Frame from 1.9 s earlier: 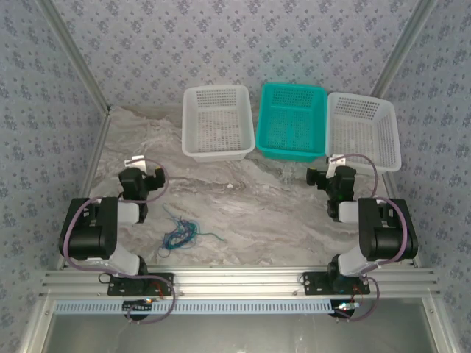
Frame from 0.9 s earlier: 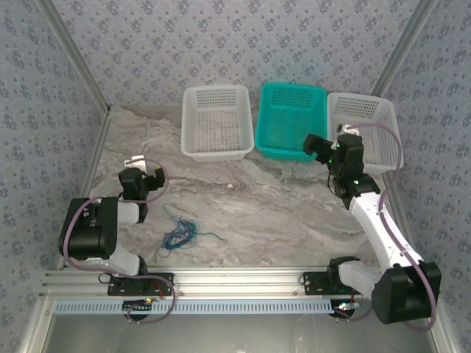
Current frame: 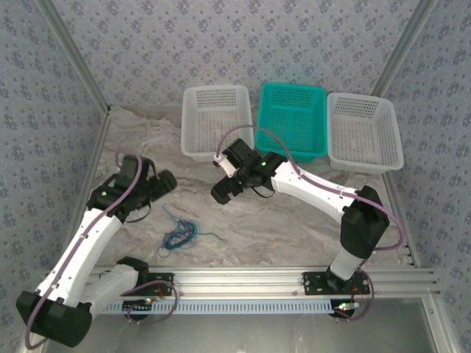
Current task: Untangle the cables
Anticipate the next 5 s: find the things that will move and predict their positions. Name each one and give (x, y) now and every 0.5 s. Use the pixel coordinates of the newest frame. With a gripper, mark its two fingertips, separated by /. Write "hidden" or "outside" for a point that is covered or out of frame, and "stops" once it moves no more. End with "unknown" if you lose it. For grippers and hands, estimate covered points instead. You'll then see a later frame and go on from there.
thin black cable: (179, 232) (179, 232) (180, 227) (188, 200) (199, 182) (182, 177) (170, 185) (186, 194) (192, 198) (199, 203) (206, 208)
thin black cable: (179, 235) (179, 235) (181, 229) (192, 202) (203, 189) (186, 188) (172, 194) (189, 198) (200, 205) (211, 213) (219, 218)
blue cable: (179, 235) (179, 235) (181, 228) (192, 201) (204, 189) (186, 188) (172, 194) (189, 198) (200, 205) (211, 213) (220, 218)
green cable: (185, 232) (185, 232) (186, 227) (194, 202) (203, 191) (186, 190) (173, 197) (188, 203) (199, 208) (210, 214) (217, 220)
robot's left gripper: (149, 194)/(169, 180) (166, 220)/(177, 209) (171, 214)/(171, 214) (191, 169)/(191, 169) (193, 152)/(193, 152) (175, 134)/(175, 133) (166, 130)/(166, 130) (182, 156)/(183, 156) (178, 149)/(178, 149) (135, 125)/(135, 125) (153, 158)/(158, 155)
robot's right gripper: (218, 194)/(238, 177) (220, 194)/(240, 177) (224, 195)/(245, 178) (205, 178)/(226, 166) (198, 175)/(216, 164) (222, 200)/(230, 196) (228, 199)/(245, 187) (188, 186)/(203, 170) (173, 178)/(180, 172) (201, 186)/(206, 182) (221, 195)/(221, 195)

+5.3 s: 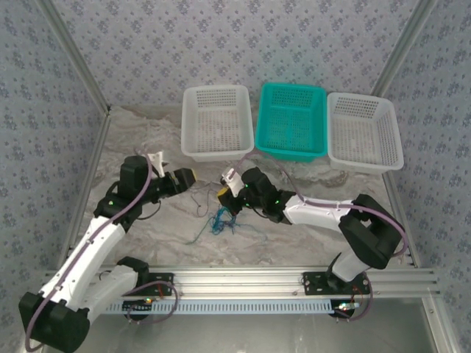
thin black cable: (211, 211) (227, 212) (230, 209) (230, 209) (231, 209) (231, 206) (204, 163) (206, 181) (212, 191) (211, 186) (208, 185)
thin black cable: (224, 221) (236, 215) (239, 212) (239, 212) (239, 212) (238, 211) (205, 167) (206, 184) (211, 194) (211, 188) (214, 188)
blue cable: (224, 221) (234, 215) (237, 212) (238, 212) (238, 212) (237, 211) (206, 168) (206, 184) (211, 194) (211, 186) (213, 186)
green cable: (222, 224) (231, 218) (234, 215) (235, 215) (235, 215) (234, 215) (205, 168) (205, 188) (211, 201) (215, 194) (218, 194)
robot's left gripper: (184, 179)/(195, 175) (206, 190)/(216, 212) (218, 176)/(223, 196) (223, 171)/(228, 186) (225, 175)/(228, 185) (228, 178)/(228, 178) (207, 152)/(207, 152) (207, 155)/(207, 155) (213, 176)/(213, 176) (209, 175)/(209, 175) (182, 169)/(182, 169)
robot's right gripper: (218, 195)/(219, 195) (224, 194)/(224, 194) (224, 192)/(225, 192) (224, 193)/(224, 192) (224, 192)/(224, 192) (225, 191)/(225, 190) (239, 205)/(240, 205) (234, 190)/(238, 185) (224, 195)/(234, 185) (203, 187)/(213, 179) (210, 189)/(211, 188)

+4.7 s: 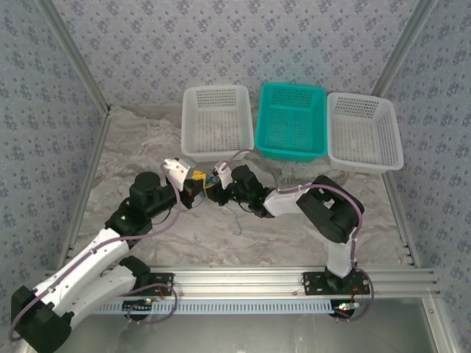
thin black cable: (209, 185) (207, 185) (231, 191) (229, 209) (227, 214) (224, 211) (219, 202) (212, 194) (205, 194) (201, 197) (199, 200)
thin black cable: (211, 185) (215, 190) (238, 198) (241, 197) (237, 199) (233, 198) (227, 189) (223, 186) (233, 190) (219, 198) (202, 205)
blue cable: (211, 182) (215, 189) (238, 196) (241, 195) (237, 196) (232, 196) (225, 185) (220, 183) (229, 182) (216, 194) (201, 206)
green cable: (216, 191) (218, 196) (236, 198) (242, 204) (238, 207) (234, 205) (229, 195) (221, 190) (228, 184) (216, 196) (202, 209)
robot's left gripper: (205, 175)/(205, 175) (150, 160)/(150, 160) (107, 144)/(107, 144) (199, 170)/(208, 176) (221, 180)/(230, 190) (227, 185)/(227, 185) (213, 176)/(214, 176) (191, 174)/(191, 174) (177, 173)/(177, 174) (189, 164)/(189, 164) (198, 174)/(198, 174)
robot's right gripper: (206, 188)/(208, 186) (215, 191)/(216, 190) (249, 203)/(250, 203) (247, 201)/(248, 201) (241, 202)/(242, 201) (241, 204)/(242, 203) (239, 194)/(240, 193) (239, 189)/(241, 188) (254, 193)/(257, 193) (254, 198)/(271, 190) (225, 199)/(240, 186)

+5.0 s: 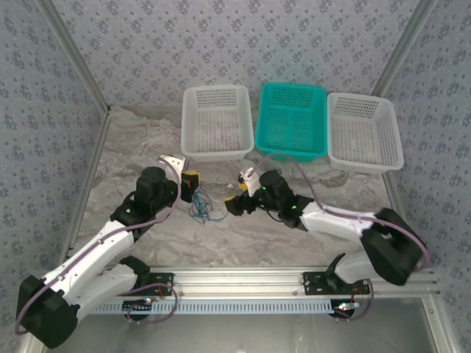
thin black cable: (199, 200) (199, 189) (191, 188) (159, 190) (170, 169) (191, 142) (211, 125) (214, 132) stops
thin black cable: (202, 205) (202, 202) (204, 202) (236, 203) (247, 203) (253, 204) (259, 206) (255, 205) (243, 197) (237, 201) (236, 201)
blue cable: (201, 206) (202, 201) (204, 201) (236, 203) (248, 203) (254, 203) (260, 205) (256, 204) (246, 193) (237, 195) (236, 194)
green cable: (202, 209) (201, 204) (202, 204) (232, 203) (243, 203) (250, 203) (256, 204) (252, 203) (243, 194) (233, 198) (233, 196)
robot's left gripper: (198, 174)/(198, 174) (199, 176)/(199, 176) (172, 184)/(173, 184) (138, 174)/(139, 174) (129, 148)/(130, 148) (169, 85)/(170, 85) (205, 90)/(207, 90) (189, 96)/(211, 101) (212, 169)/(227, 182) (221, 174)/(231, 184) (234, 184)/(234, 184)
robot's right gripper: (226, 199)/(240, 186) (206, 185)/(213, 180) (210, 184)/(211, 184) (245, 188)/(246, 188) (271, 195)/(274, 195) (272, 194)/(275, 194) (274, 190)/(277, 190) (269, 192)/(271, 191) (249, 177)/(251, 176) (239, 182)/(240, 181) (235, 181)/(236, 180)

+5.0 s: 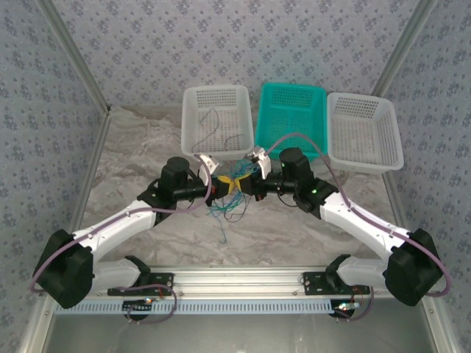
thin black cable: (236, 201) (234, 183) (213, 178) (191, 179) (177, 171) (184, 168) (188, 167) (188, 165) (186, 171) (208, 202) (209, 200)
blue cable: (236, 194) (248, 182) (256, 185) (255, 188) (250, 185) (241, 186) (240, 190) (243, 193) (252, 200) (263, 200) (260, 196)
green cable: (233, 196) (244, 191) (256, 195) (257, 204) (256, 204) (242, 208) (239, 213) (241, 217) (241, 221) (255, 223) (253, 223)
robot's left gripper: (234, 184)/(234, 184) (224, 172)/(224, 172) (202, 164)/(202, 164) (166, 165)/(167, 165) (136, 152)/(136, 152) (154, 138)/(155, 138) (182, 152)/(182, 152) (173, 147)/(173, 147) (136, 153)/(136, 153) (89, 150)/(90, 150) (184, 174)/(188, 176)
robot's right gripper: (235, 181)/(236, 180) (257, 171)/(260, 170) (272, 185)/(275, 185) (274, 197)/(277, 198) (276, 194)/(281, 195) (259, 207)/(276, 203) (236, 191)/(255, 174) (216, 172)/(224, 165) (238, 175)/(238, 174) (275, 188)/(277, 188) (260, 182)/(261, 181)

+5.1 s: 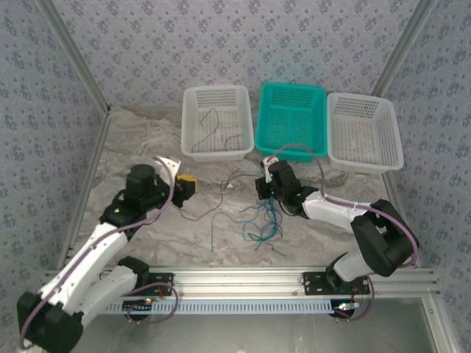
blue cable: (260, 196) (258, 197) (258, 197) (254, 196) (249, 196) (245, 196) (235, 197) (232, 197) stops
green cable: (253, 224) (251, 225) (251, 225) (249, 225) (246, 225) (245, 226) (237, 231) stops
robot's left gripper: (192, 179)/(196, 181) (207, 188)/(212, 190) (221, 179)/(227, 183) (229, 187)/(231, 189) (222, 179)/(222, 179) (217, 178)/(217, 178) (215, 176)/(215, 176) (214, 178)/(214, 178) (213, 178)/(214, 178) (214, 178)/(214, 179) (200, 186)/(207, 192)
robot's right gripper: (258, 181)/(260, 181) (255, 183)/(257, 183) (253, 184)/(255, 183) (253, 183)/(255, 182) (262, 182)/(272, 180) (243, 183)/(256, 172) (222, 194)/(228, 183) (216, 186)/(220, 178) (215, 191)/(219, 182) (213, 182)/(213, 182) (218, 180)/(218, 180)

